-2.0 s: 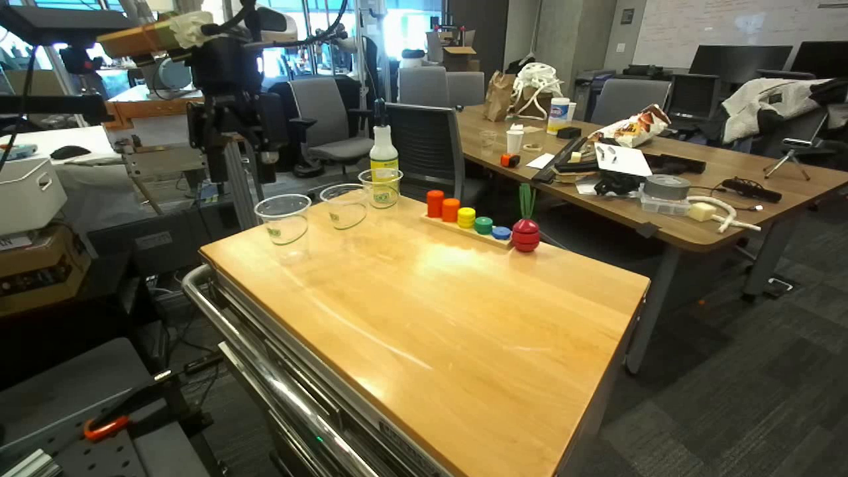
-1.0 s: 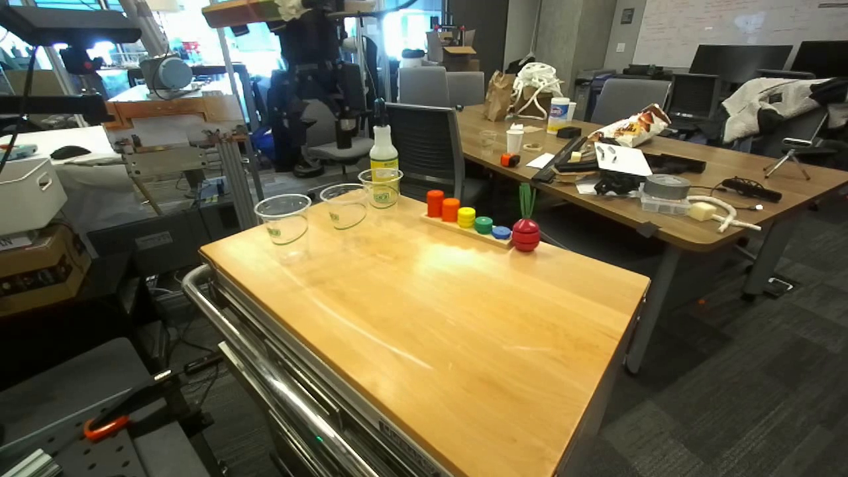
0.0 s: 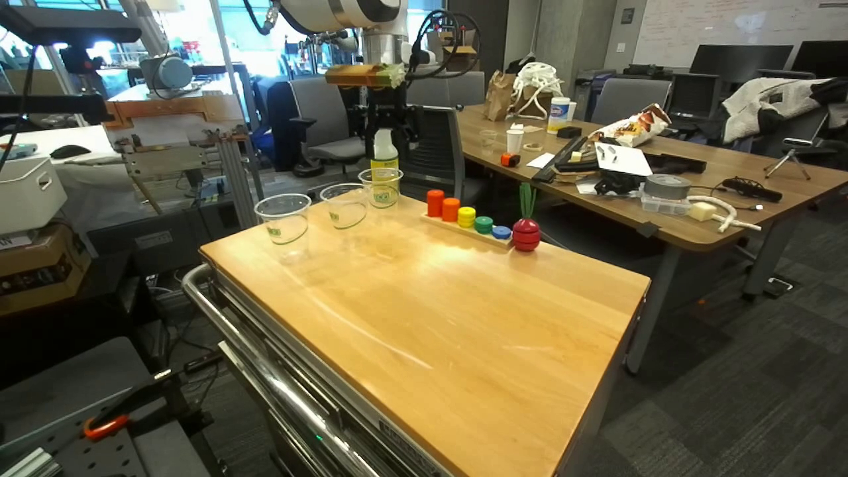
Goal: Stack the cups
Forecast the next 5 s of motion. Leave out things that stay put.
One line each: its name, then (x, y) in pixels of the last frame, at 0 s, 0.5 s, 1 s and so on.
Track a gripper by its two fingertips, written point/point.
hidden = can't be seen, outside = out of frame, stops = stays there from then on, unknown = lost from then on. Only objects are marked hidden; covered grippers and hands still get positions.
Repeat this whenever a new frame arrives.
clear plastic cup with green logo: (382, 196) (382, 196) (383, 194) (385, 179) (389, 145) (365, 139) (341, 159) (337, 176) (339, 192) (341, 208) (342, 213)
gripper: (409, 163)/(372, 160) (414, 180)/(383, 177) (406, 194)/(395, 193) (400, 182)/(398, 182) (410, 137)/(409, 136) (383, 134)/(382, 133) (349, 158)/(348, 157) (350, 177)/(349, 176) (353, 196)/(350, 194) (378, 192)/(354, 182) (386, 193)/(351, 181)

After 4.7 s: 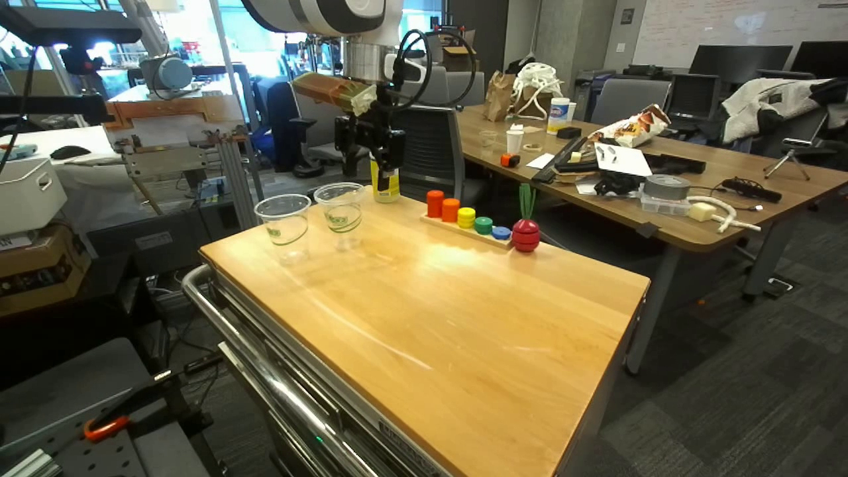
clear plastic cup with green logo: (342, 213) (342, 213) (342, 213) (346, 210) (355, 195) (344, 168) (309, 152) (284, 159) (271, 168) (276, 179) (285, 190)
clear plastic cup with green logo: (342, 217) (342, 217) (342, 217) (347, 214) (355, 199) (345, 172) (310, 156) (285, 163) (272, 172) (278, 183) (287, 194)
gripper: (382, 190)/(353, 179) (384, 198)/(349, 186) (373, 218)/(348, 208) (364, 212)/(359, 209) (370, 198)/(368, 197) (364, 156)/(362, 155) (321, 142)/(319, 141) (299, 150)/(297, 149) (277, 164)/(275, 162) (275, 176)/(273, 174) (302, 186)/(300, 185)

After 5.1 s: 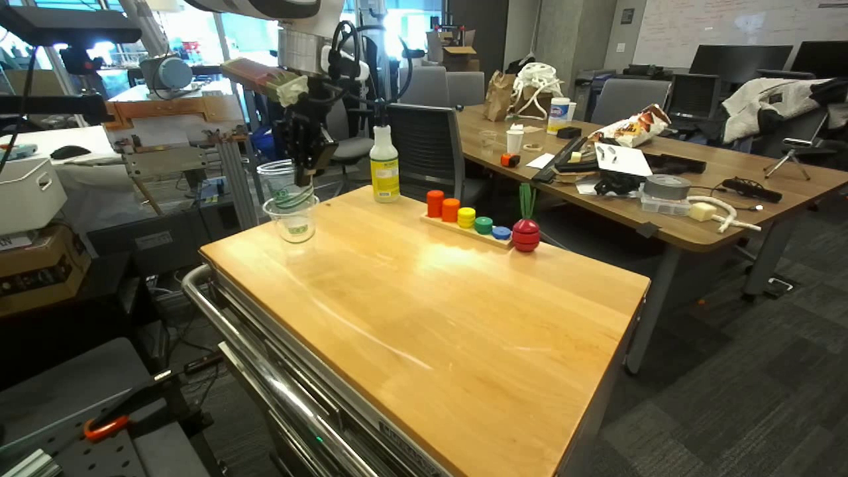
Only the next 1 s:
clear plastic cup with green logo: (288, 192) (297, 220) (299, 220)
clear plastic cup with green logo: (289, 196) (298, 224) (299, 224)
gripper: (304, 187)/(302, 186) (320, 190)/(300, 183) (331, 161)/(299, 150)

